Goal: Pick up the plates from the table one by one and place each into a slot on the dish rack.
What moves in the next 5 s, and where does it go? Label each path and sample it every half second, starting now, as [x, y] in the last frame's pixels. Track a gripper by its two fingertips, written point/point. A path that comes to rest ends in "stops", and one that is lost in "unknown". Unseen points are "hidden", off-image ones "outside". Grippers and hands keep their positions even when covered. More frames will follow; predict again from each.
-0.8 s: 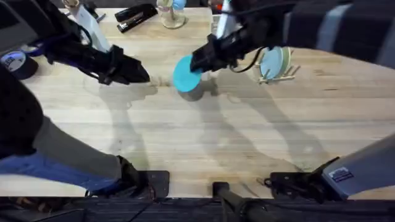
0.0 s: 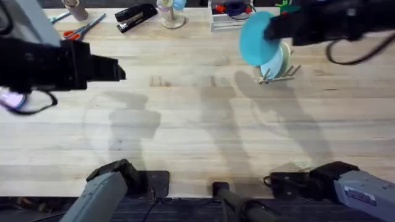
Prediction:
teal plate: [259, 39] [328, 45] [338, 43] [338, 43] [338, 43] [335, 43] [332, 44] [326, 44] [319, 41] [312, 40] [304, 42]
robot's left gripper: [121, 73]/[121, 73] [112, 83]/[113, 83] [94, 83]/[132, 82] stops
robot's right gripper: [268, 35]/[268, 35] [338, 41]/[338, 41] [348, 39]/[348, 39] [348, 39]/[348, 39] [348, 39]/[348, 39] [343, 46]/[343, 46] [345, 40]/[345, 40] [335, 42]/[335, 42] [332, 34]/[332, 34] [318, 36]/[318, 36] [312, 38]/[312, 38]

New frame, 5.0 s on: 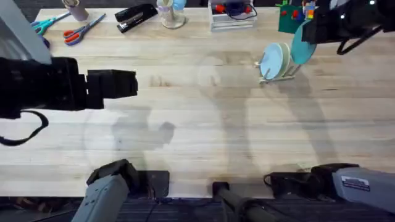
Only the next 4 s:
teal plate: [304, 42] [300, 45] [296, 47] [294, 50] [292, 52] [290, 55] [288, 58] stops
robot's right gripper: [312, 38]/[312, 38] [307, 39]/[307, 39] [304, 42]/[304, 42] [301, 43]/[301, 43] [298, 46]/[298, 46] [296, 49]/[296, 49] [294, 50]/[298, 49] [293, 49]/[300, 48] [315, 29]/[332, 28]

